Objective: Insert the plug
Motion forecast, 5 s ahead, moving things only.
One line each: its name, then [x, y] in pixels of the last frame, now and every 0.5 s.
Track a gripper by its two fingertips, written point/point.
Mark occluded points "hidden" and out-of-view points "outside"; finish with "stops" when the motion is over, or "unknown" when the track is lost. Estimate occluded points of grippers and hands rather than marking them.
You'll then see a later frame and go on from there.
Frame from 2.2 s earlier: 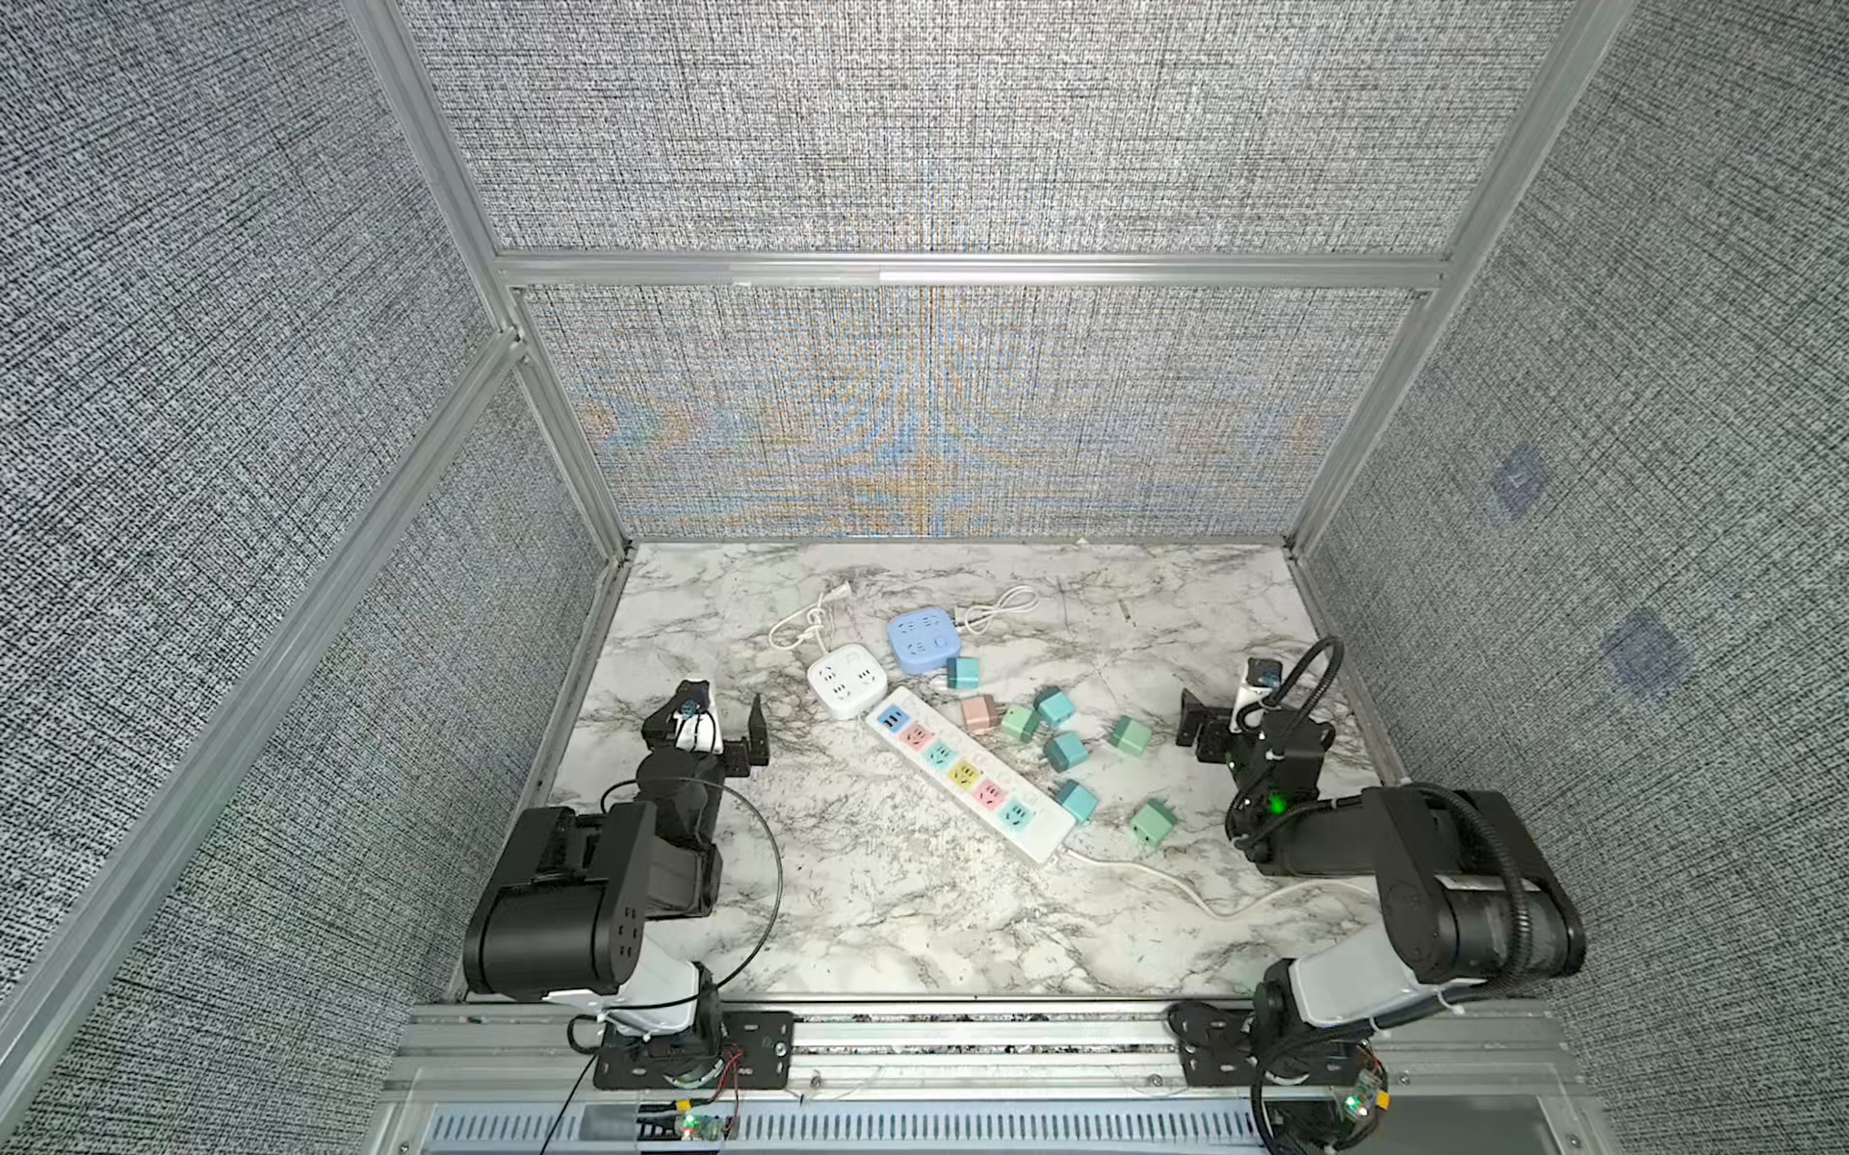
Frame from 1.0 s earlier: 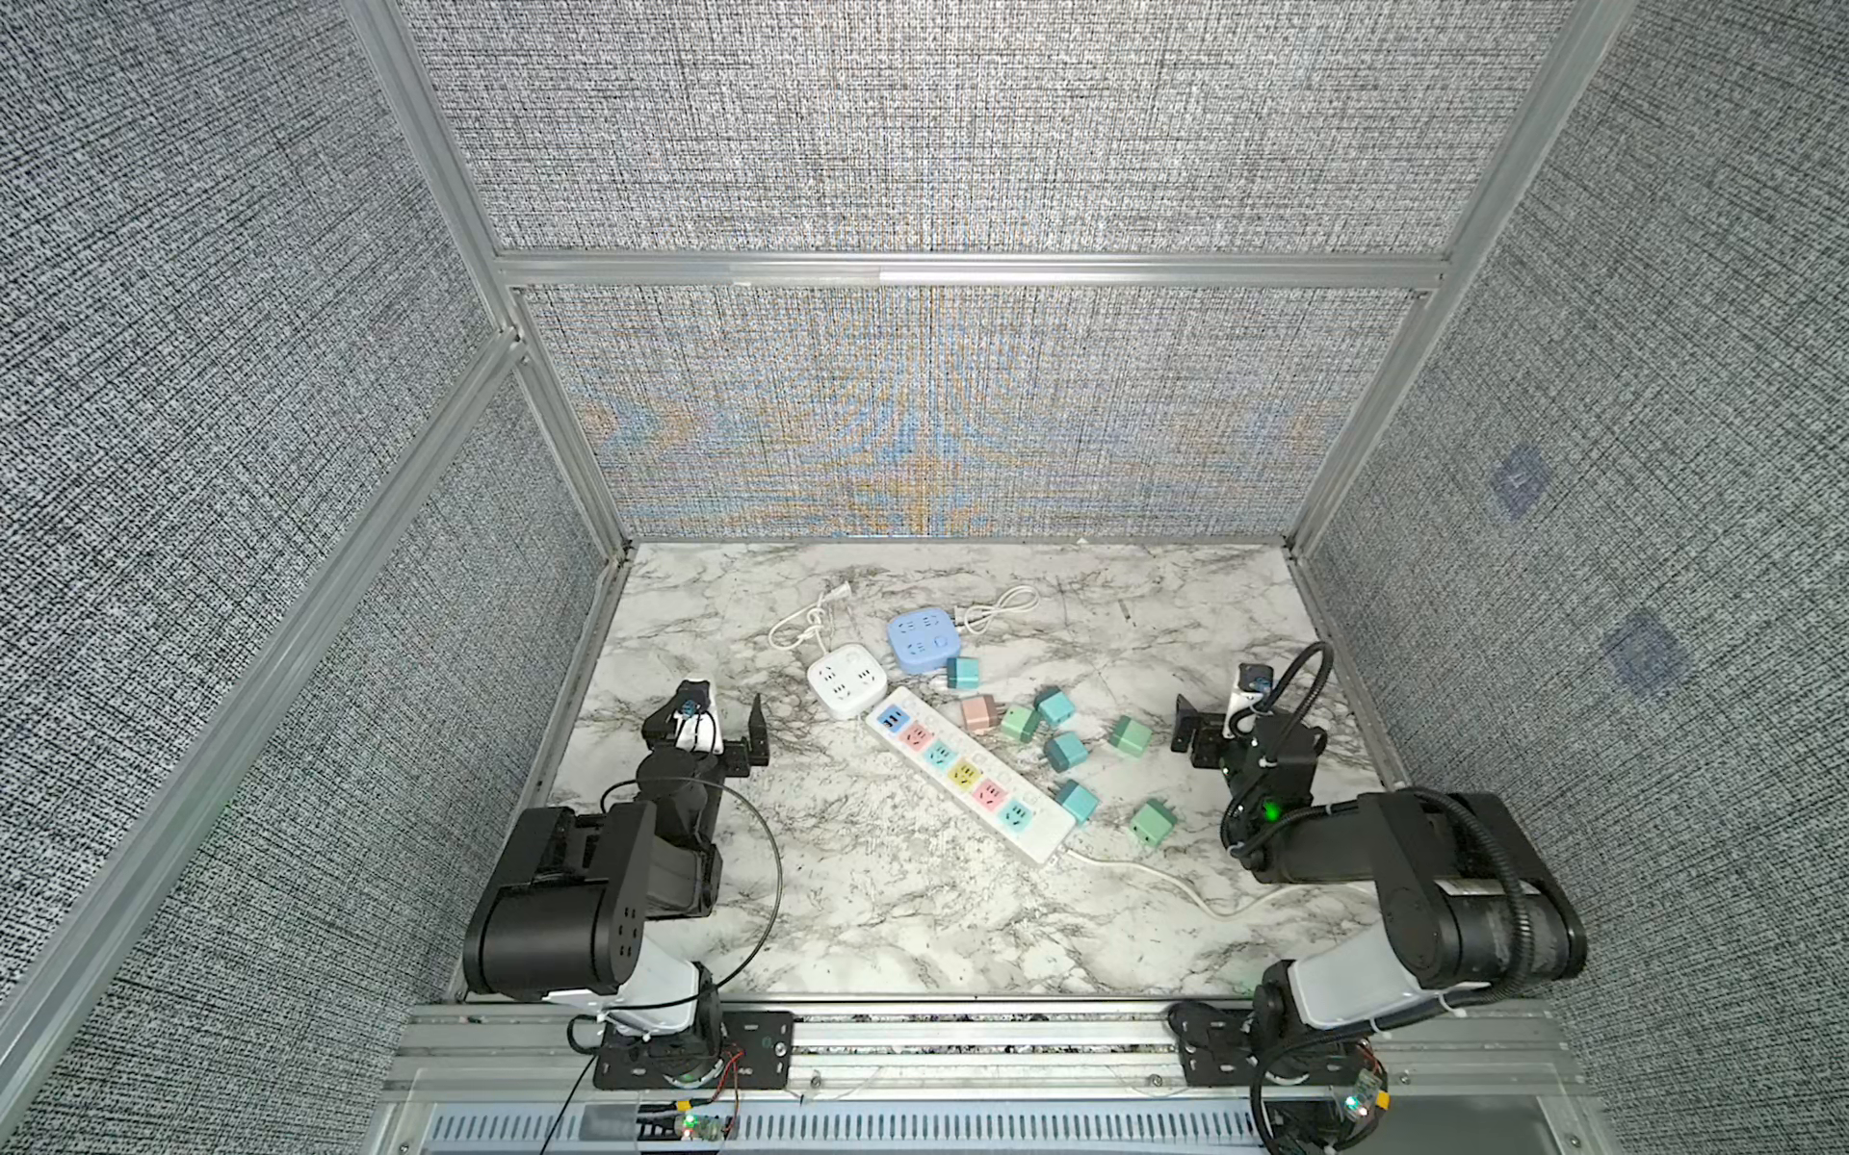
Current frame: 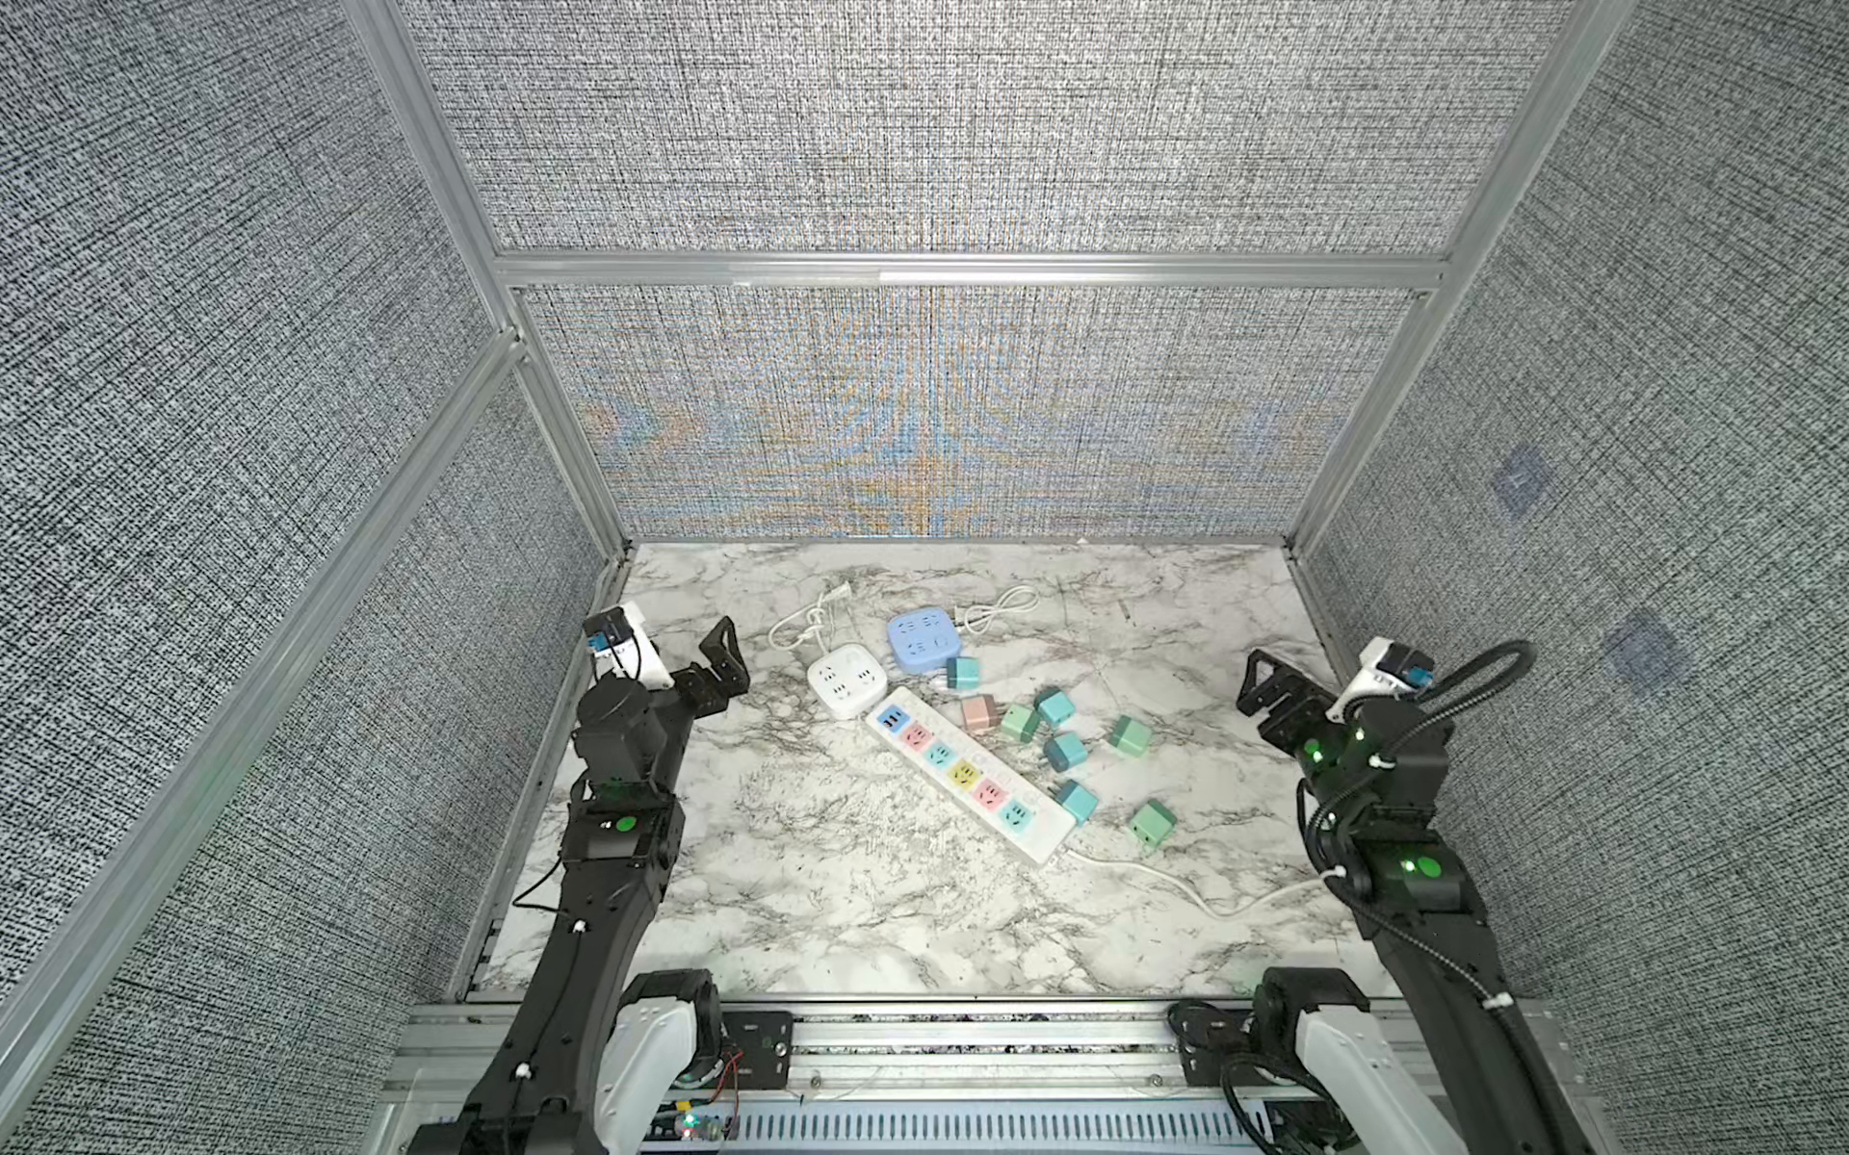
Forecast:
long white power strip: [968, 774] [968, 774] [968, 774] [968, 774] [968, 776] [977, 798] [979, 814] [979, 818] [979, 820] [963, 840] [941, 855]
left gripper: [647, 635]/[725, 615] [728, 664]/[768, 650] [794, 677]/[835, 670] [860, 691]/[901, 691] [889, 698]/[932, 703] [890, 729]/[935, 735] [869, 776]/[915, 779] [864, 789]/[910, 791] [864, 793]/[910, 793] [846, 819]/[892, 820] [828, 837]/[876, 840]
right gripper: [1254, 650]/[1306, 676] [1133, 731]/[1179, 739] [1101, 763]/[1143, 761] [1070, 796]/[1106, 783] [1055, 811]/[1090, 796] [1059, 816]/[1094, 799] [1067, 824]/[1100, 804] [1069, 821]/[1098, 798] [1069, 815]/[1096, 787] [1044, 819]/[1075, 799] [1018, 827]/[1054, 814]

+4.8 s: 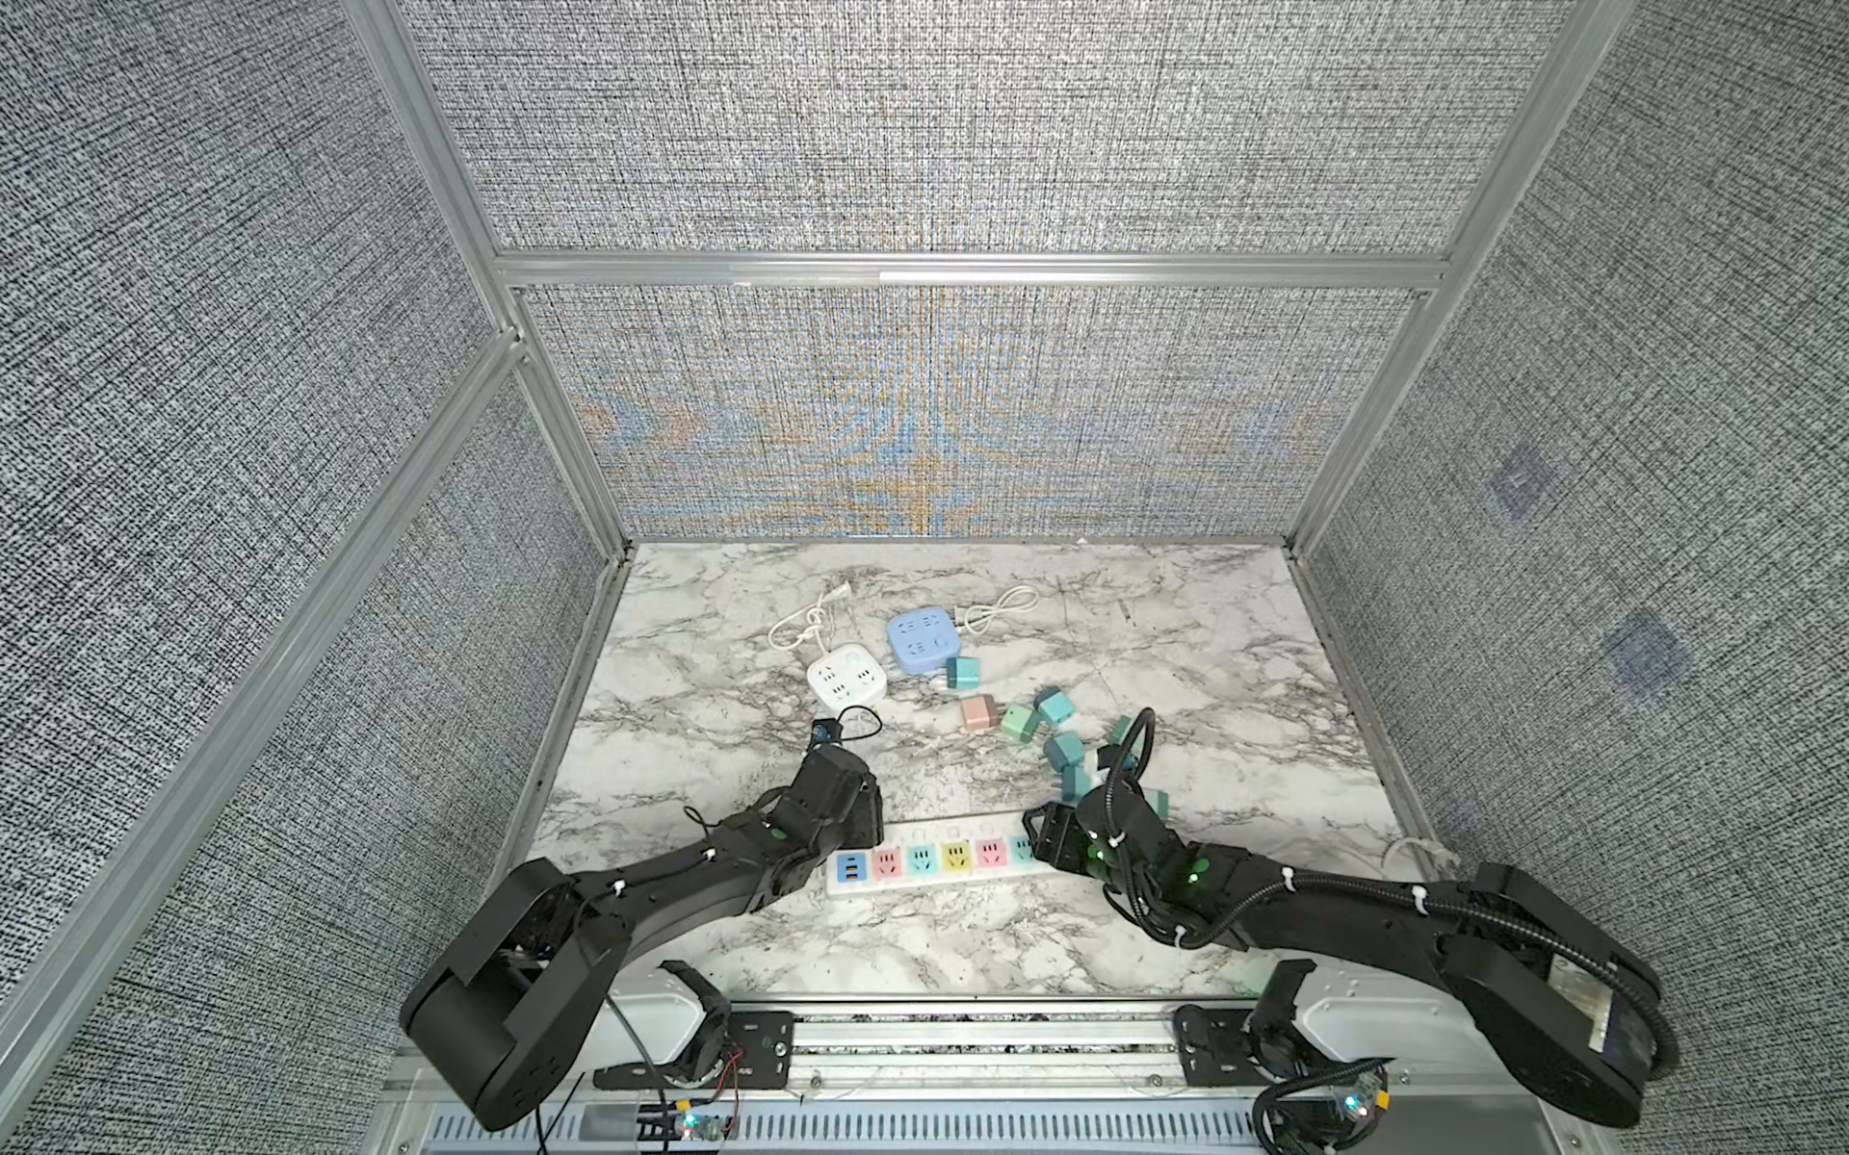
left gripper: [832, 837]/[878, 840] [803, 825]/[859, 825] [745, 795]/[818, 787] [698, 772]/[785, 757] [691, 780]/[779, 761] stops
right gripper: [1026, 823]/[1060, 808] [1031, 820]/[1072, 813] [1075, 797]/[1123, 802] [1112, 782]/[1165, 793] [1125, 793]/[1169, 785] [1136, 799]/[1170, 772] [1127, 790]/[1158, 758] [1111, 796]/[1144, 767] stops

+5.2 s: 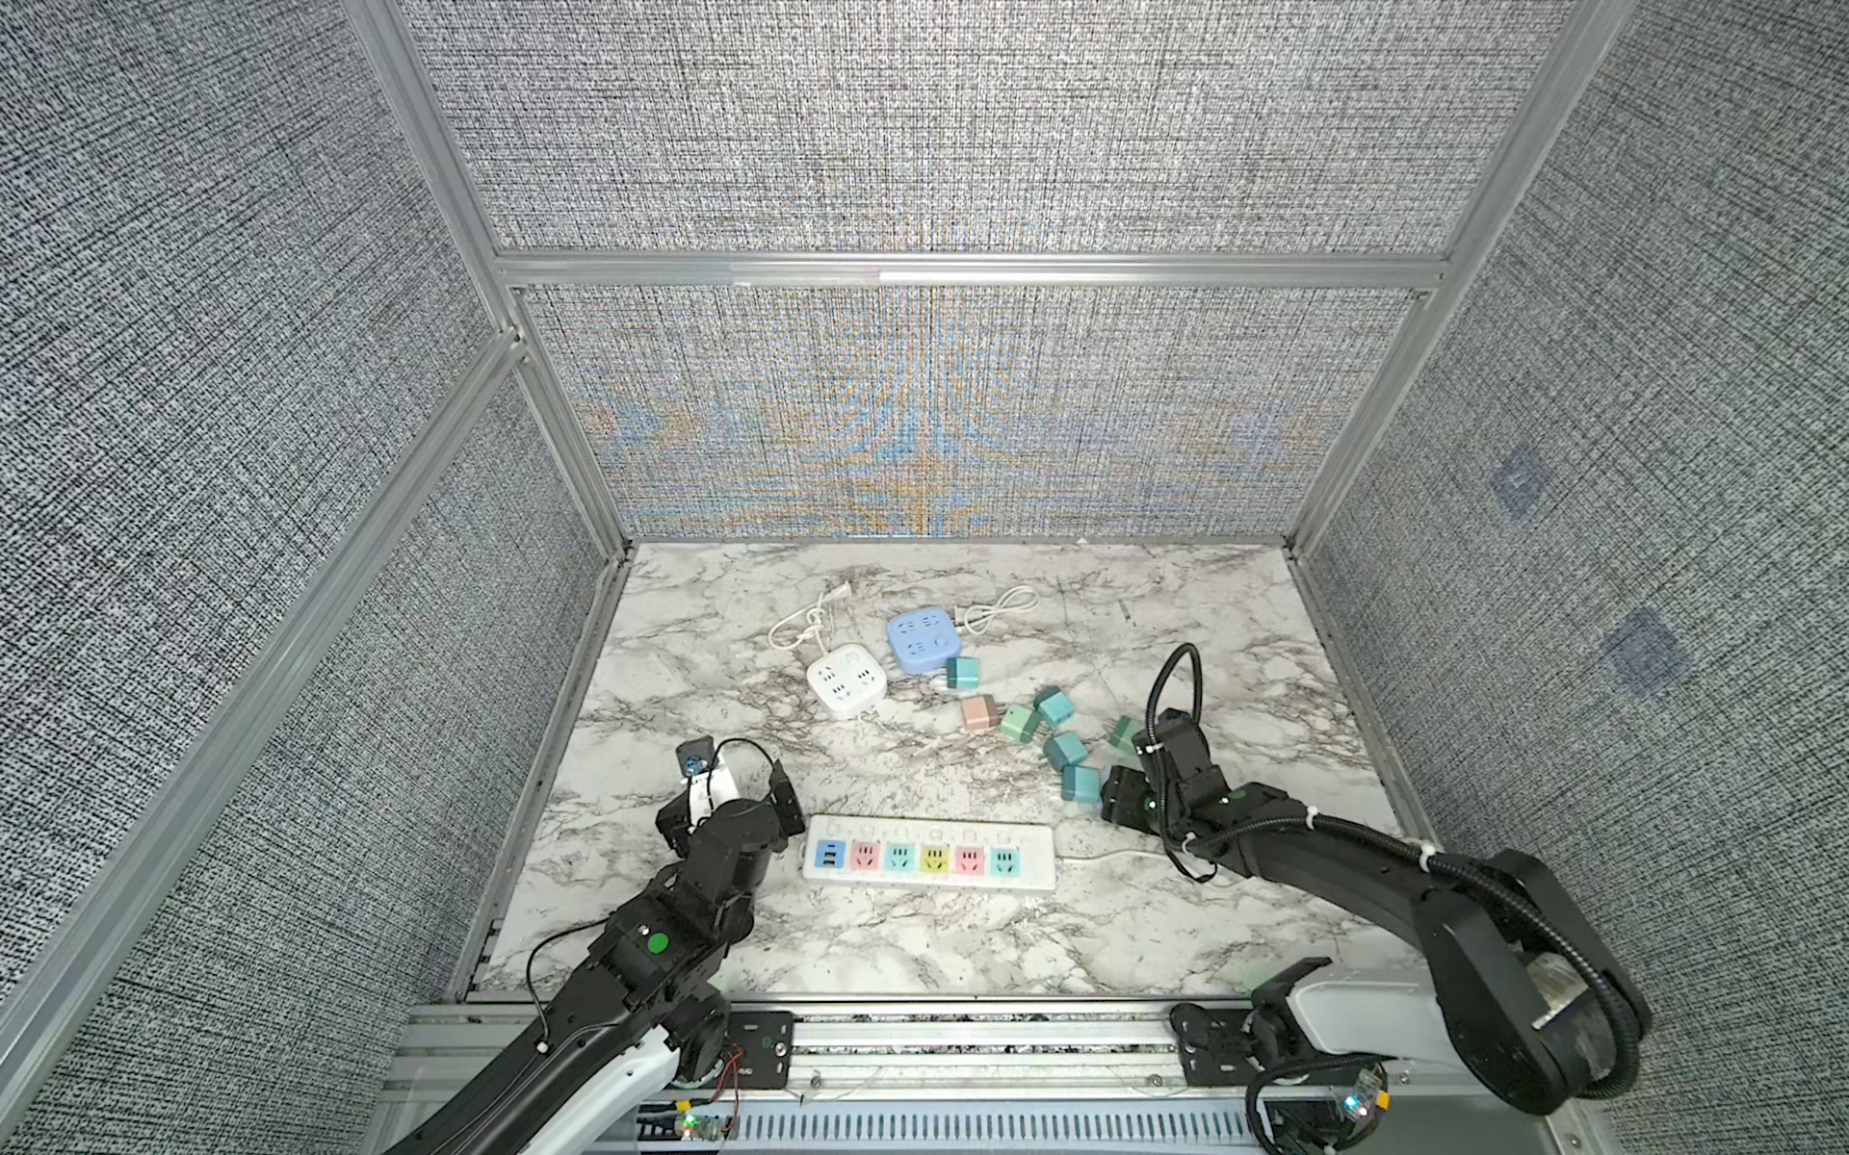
green cube plug: hidden hidden hidden hidden [1066, 744] [1041, 755] [1041, 796] [1042, 834] stops
left gripper: [685, 783]/[777, 762] [685, 783]/[777, 762] [685, 783]/[777, 762] [685, 782]/[778, 761] [682, 780]/[780, 757] [681, 768]/[789, 745] [808, 764]/[884, 768] [948, 771]/[991, 805] [993, 801]/[1027, 836] [1016, 818]/[1038, 849] [1022, 818]/[1038, 847]
right gripper: [1104, 806]/[1147, 785] [1107, 806]/[1145, 790] [1107, 800]/[1141, 789] [1086, 773]/[1123, 765] [1040, 741]/[1085, 732] [1020, 762]/[1061, 738] [1023, 808]/[1052, 777] [1026, 852]/[1043, 814] [1021, 858]/[1035, 821] stops

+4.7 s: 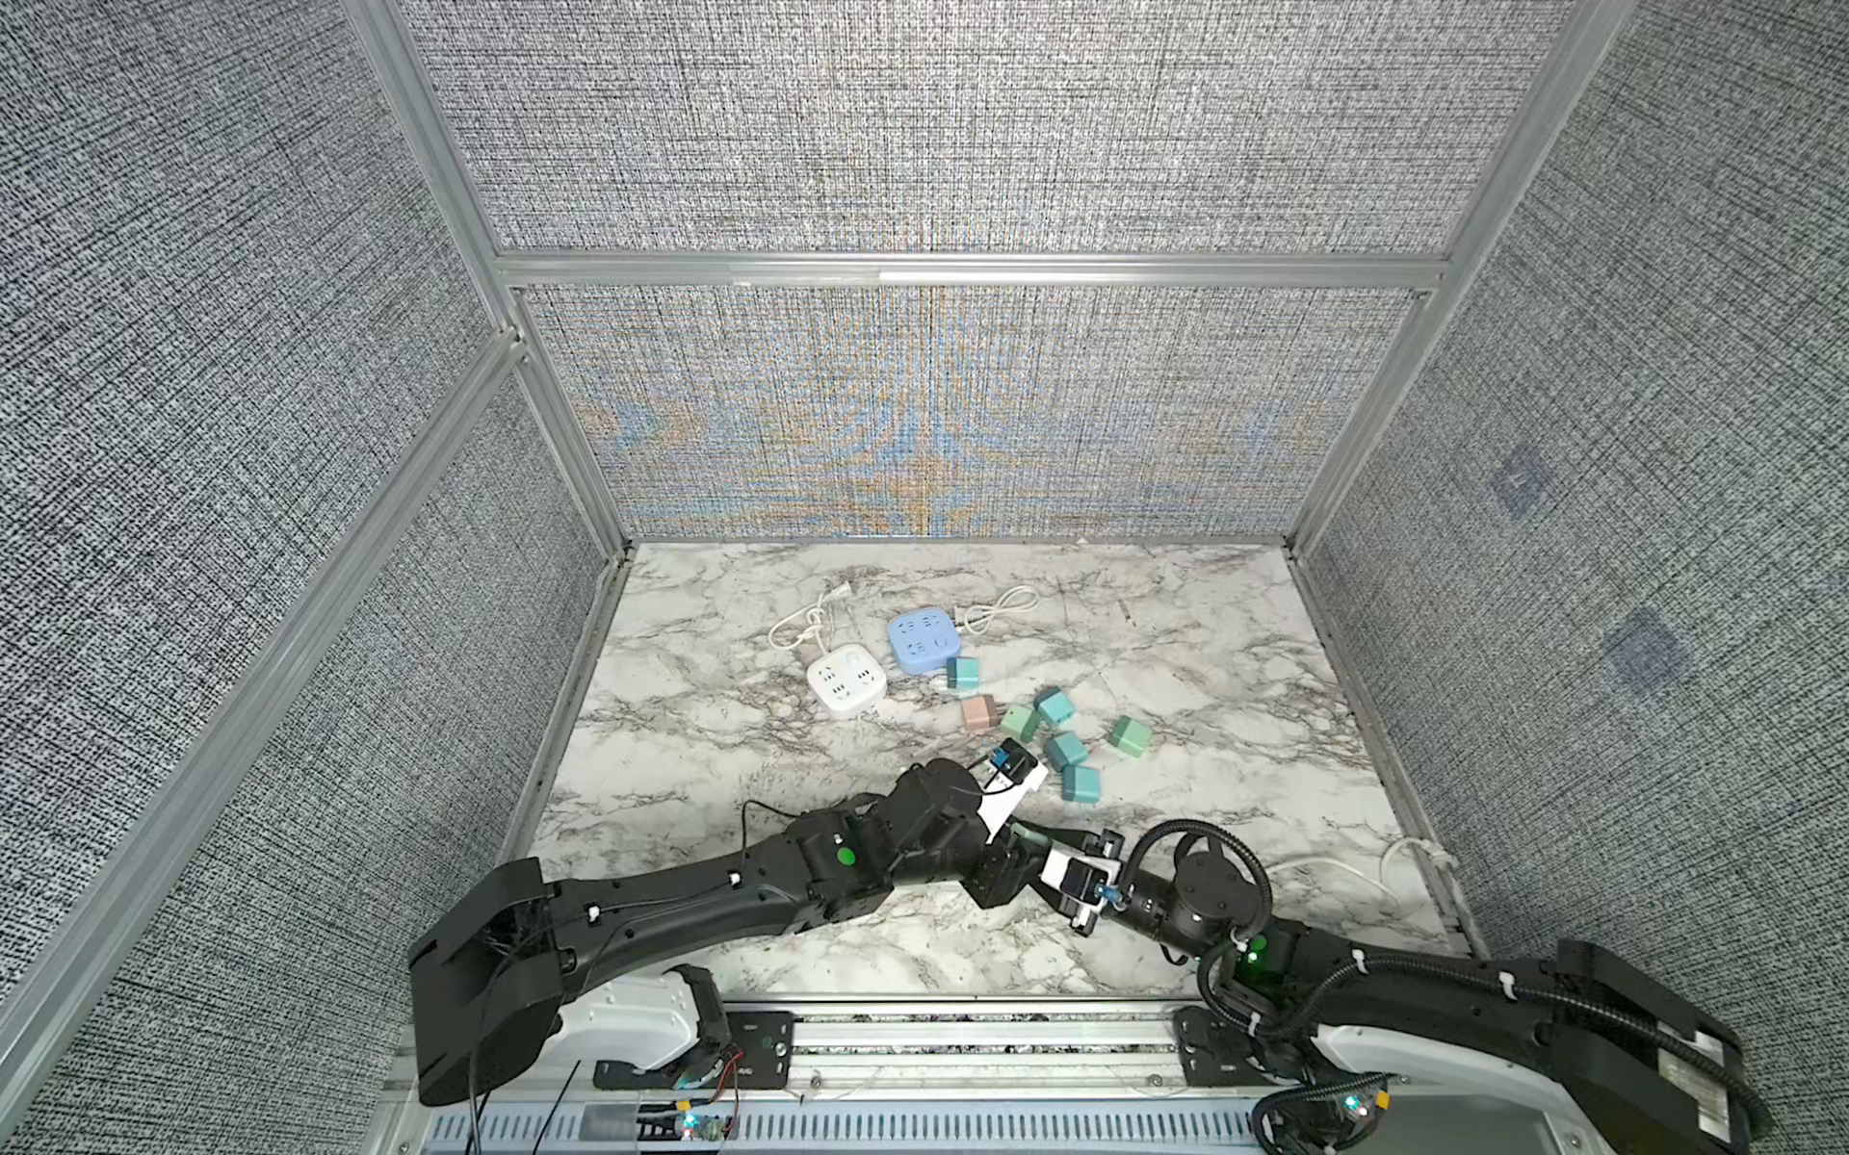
left gripper: [1020, 820]/[1040, 849] [1023, 817]/[1037, 846] [1003, 780]/[1017, 808] [956, 759]/[979, 785] [923, 774]/[938, 797] [918, 806]/[928, 833] [934, 826]/[940, 858] [965, 826]/[970, 858] [992, 828]/[996, 861] stops
right gripper: [1023, 858]/[1029, 823] [1023, 855]/[1029, 820] [1011, 866]/[1054, 780] [1072, 777]/[1150, 731] [1139, 753]/[1224, 747] [1144, 744]/[1230, 747] [1134, 742]/[1221, 744] stops

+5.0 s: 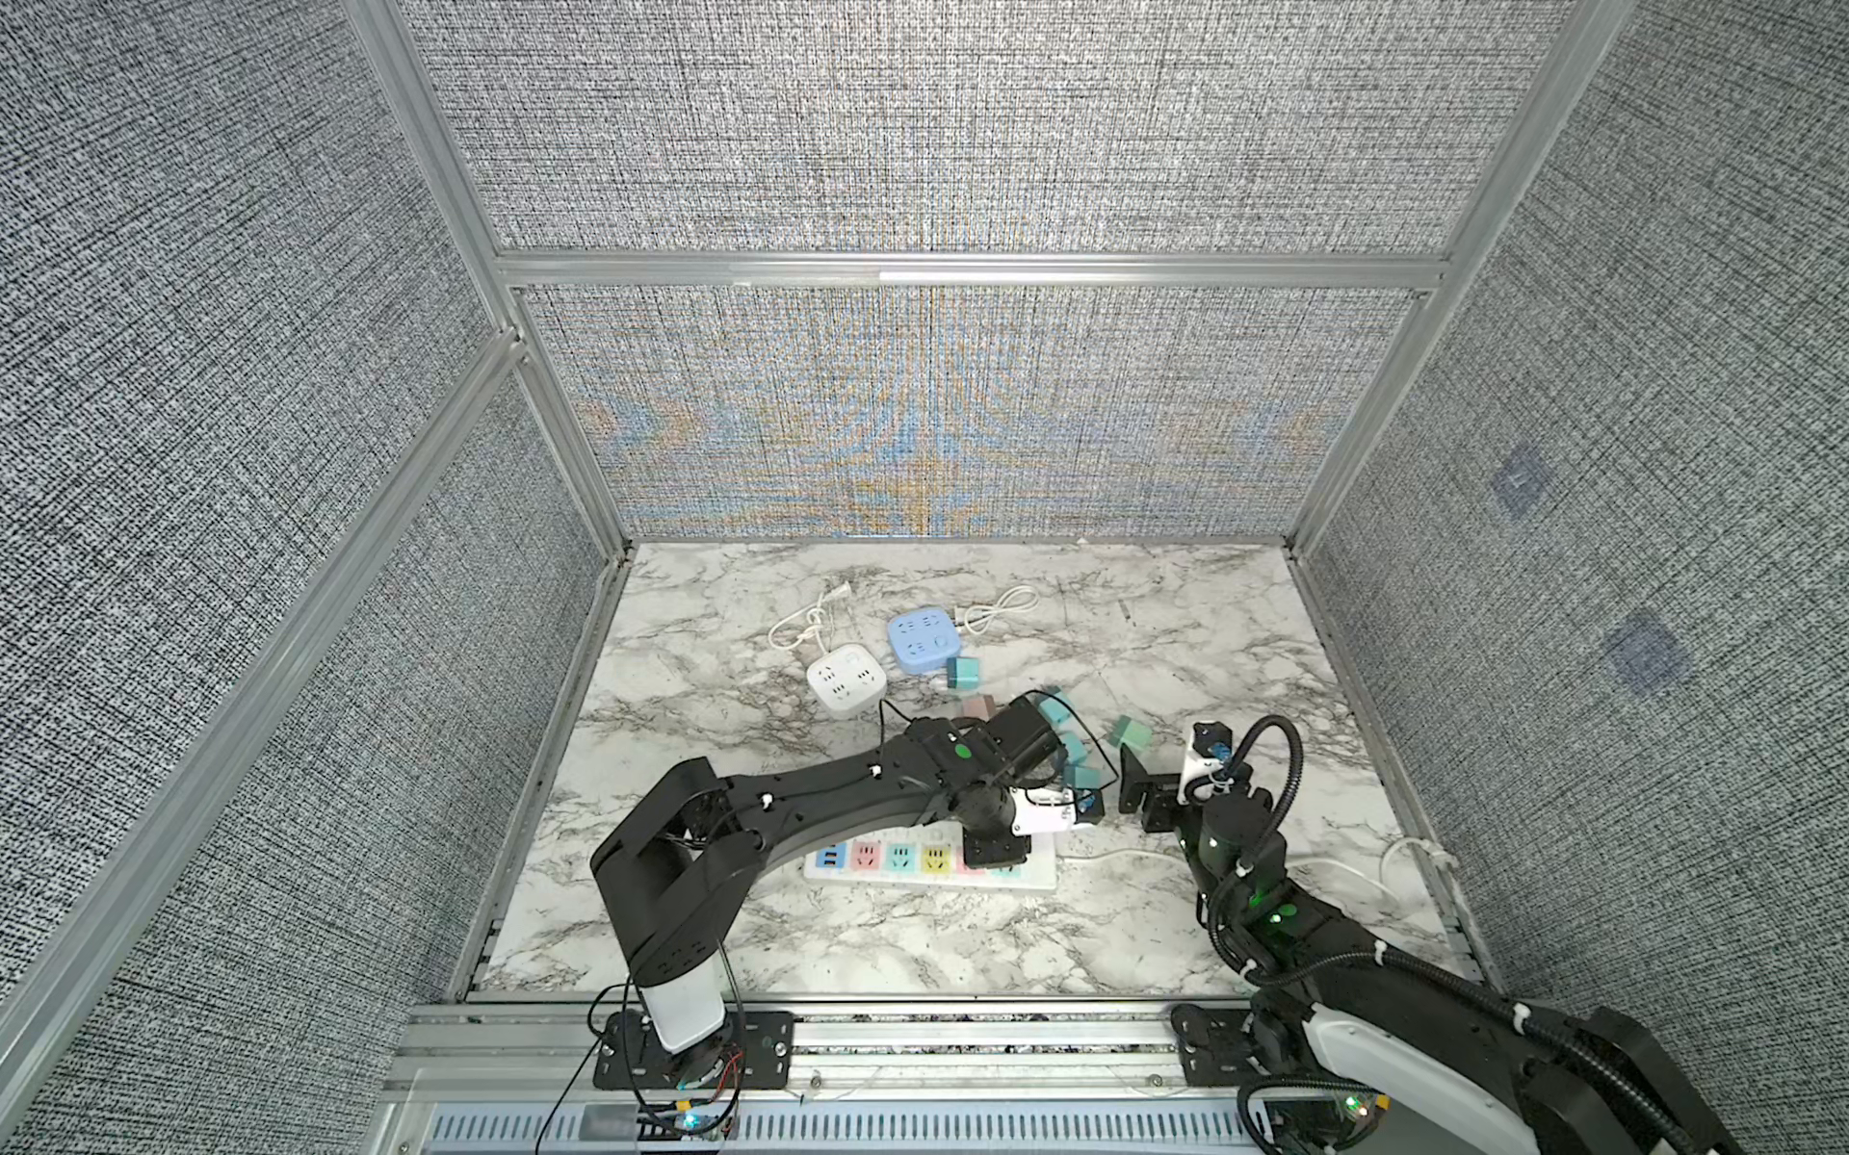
left gripper: [1003, 829]/[1005, 863] [1005, 830]/[1008, 865] [1008, 832]/[1011, 866] [1008, 830]/[1011, 866] [995, 805]/[1009, 858] [856, 682]/[941, 718] [785, 721]/[879, 721] stops
right gripper: [1124, 742]/[1208, 739] [1124, 742]/[1208, 739] [1124, 742]/[1208, 739] [1122, 742]/[1208, 739] [1126, 742]/[1213, 737] [1135, 737]/[1219, 734] [1122, 726]/[1195, 725] [1067, 765]/[1118, 744] [1051, 784]/[1098, 763] [1051, 805]/[1097, 781] [1081, 814]/[1130, 794]

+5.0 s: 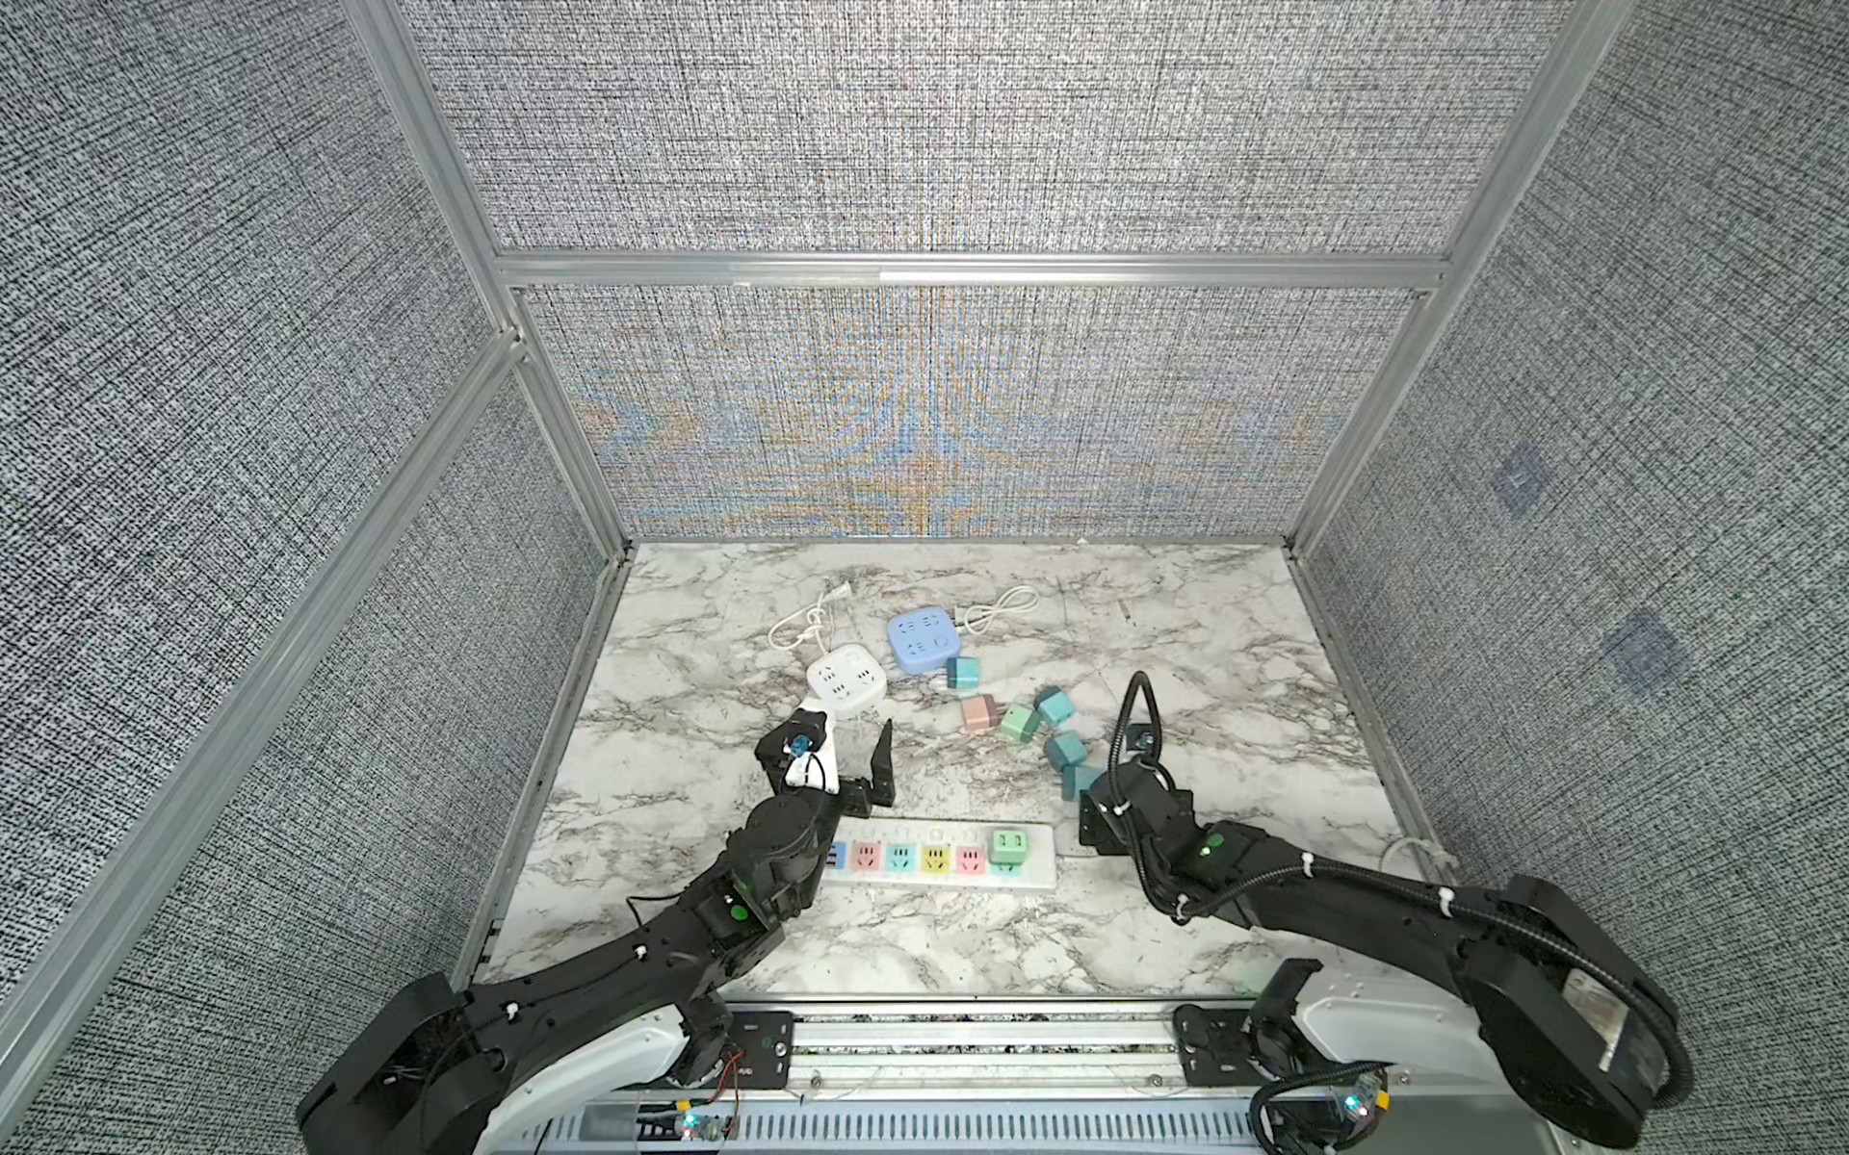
teal cube plug: [1095, 788] hidden hidden [1101, 780] hidden hidden hidden hidden hidden [1063, 785] [1049, 783]
left gripper: [795, 713]/[890, 719] [795, 713]/[887, 719] [795, 713]/[887, 719] [795, 713]/[887, 719] [793, 713]/[886, 719] [792, 713]/[884, 719] [792, 713]/[887, 719] [794, 713]/[890, 719] [802, 711]/[892, 721] [813, 710]/[900, 727] [835, 716]/[924, 739]
right gripper: [1081, 814]/[1130, 794] [1040, 791]/[1092, 771] [1056, 807]/[1103, 782] [1079, 813]/[1123, 785] [1079, 812]/[1124, 785] [1066, 808]/[1112, 785] [1081, 806]/[1118, 789] [1081, 806]/[1118, 791] [1073, 798]/[1111, 786] [1044, 794]/[1084, 773] [1026, 791]/[1066, 765]

